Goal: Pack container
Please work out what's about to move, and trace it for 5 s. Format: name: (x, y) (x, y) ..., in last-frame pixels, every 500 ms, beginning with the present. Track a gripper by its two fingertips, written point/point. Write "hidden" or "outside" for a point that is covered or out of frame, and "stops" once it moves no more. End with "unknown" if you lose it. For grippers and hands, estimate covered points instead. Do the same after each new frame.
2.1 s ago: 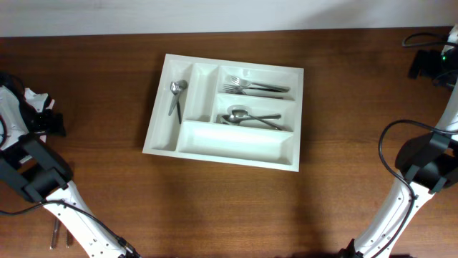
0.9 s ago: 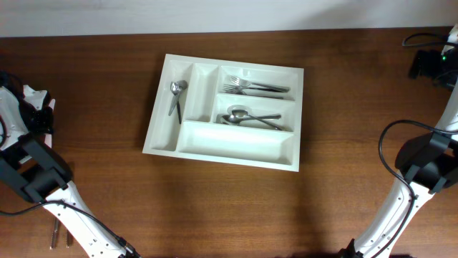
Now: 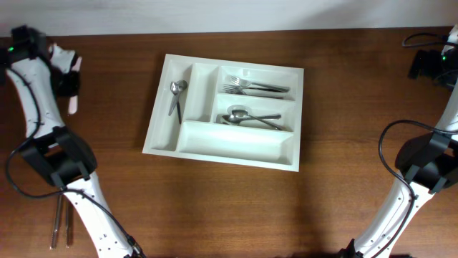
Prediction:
pale pink plastic knife: (75, 85) (137, 67) (195, 73) (203, 75) (202, 80) (203, 87) (203, 87) (203, 88) (204, 96) stops
robot's left gripper: (78, 90)/(82, 90) (142, 76)/(146, 76) (195, 82)/(198, 83) (200, 83)/(204, 83) (201, 91)/(204, 92) (200, 96)/(204, 96) (200, 96)/(204, 96) (199, 96)/(205, 96) (199, 94)/(205, 95) (151, 76)/(160, 76) (110, 76)/(123, 73)

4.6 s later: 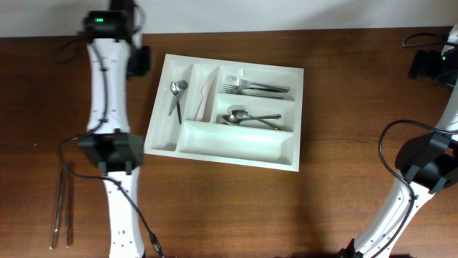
robot's left gripper: (133, 76)/(143, 75) (108, 75)/(121, 71) (67, 112)/(84, 106) (82, 181)/(93, 170) (53, 192)/(66, 181) (48, 170)/(66, 167) (30, 178)/(71, 173) (37, 182)/(74, 177) (48, 201)/(83, 196) (42, 203)/(78, 198) (47, 209)/(82, 205)

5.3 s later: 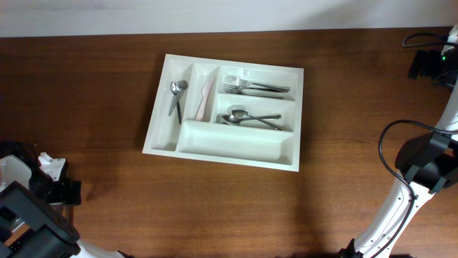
long metal tongs: (62, 205) (62, 205) (62, 205) (62, 205) (63, 205) (65, 205) (66, 197) (59, 161) (104, 119) (155, 108) (198, 115)
robot's left gripper: (45, 207)/(81, 203) (42, 199)/(78, 195) (49, 203)/(84, 199) (58, 201)/(79, 199) (59, 198)/(79, 196) (66, 196)/(76, 195) (68, 194)/(71, 193) (61, 155)/(65, 155) (107, 111)/(111, 110) (158, 104)/(160, 101) (203, 111)/(205, 108)

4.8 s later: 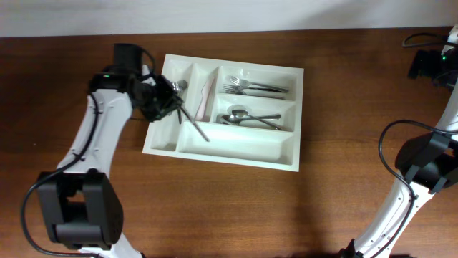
long metal tongs: (182, 110) (223, 123) (221, 133) (226, 135) (230, 136) (230, 139) (229, 140) stops
robot's left gripper: (182, 105)/(184, 103) (223, 123)/(225, 120) (220, 138)/(222, 134) (219, 132)/(220, 128) (224, 137)/(225, 133) (222, 138)/(223, 134) (221, 142)/(222, 139) (221, 144)/(223, 137) (222, 142)/(224, 134) (219, 144)/(223, 131) (225, 126)/(234, 96)

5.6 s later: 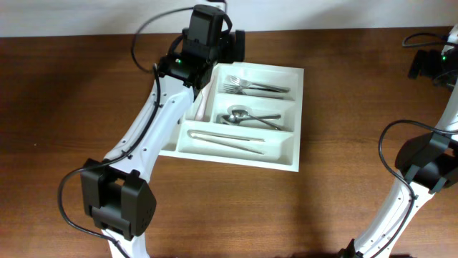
long metal tongs: (226, 141) (226, 141) (226, 141) (226, 141) (226, 141) (226, 141) (226, 141) (227, 141) (229, 141) (234, 142) (235, 142)
robot's left gripper: (201, 34)/(237, 41) (139, 58)/(173, 72) (99, 72)/(136, 78) (85, 83)/(122, 89) (106, 109)/(138, 114) (111, 117)/(142, 120) (115, 129)/(145, 132) (119, 132)/(148, 135) (120, 137)/(150, 140) (126, 142)/(155, 143) (138, 143)/(166, 146)
robot's right gripper: (412, 75)/(448, 86) (404, 65)/(437, 79) (328, 70)/(356, 81) (273, 114)/(305, 115) (296, 114)/(329, 115) (295, 109)/(328, 110) (294, 106)/(327, 107) (307, 103)/(339, 107) (308, 104)/(341, 107) (309, 103)/(341, 106) (310, 102)/(343, 104)

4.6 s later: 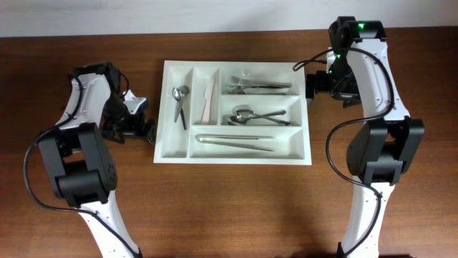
robot's left gripper: (127, 143)/(156, 144) (140, 143)/(168, 146) (137, 127)/(165, 130) (97, 83)/(130, 86) (76, 89)/(111, 89) stops
robot's right gripper: (309, 103)/(342, 106) (312, 101)/(345, 104) (327, 97)/(360, 102) (340, 92)/(374, 99) (369, 64)/(414, 73) (349, 113)/(395, 119) (334, 155)/(378, 155) (333, 159)/(377, 160) (353, 133)/(400, 137) (379, 132)/(429, 136) (360, 146)/(405, 145)

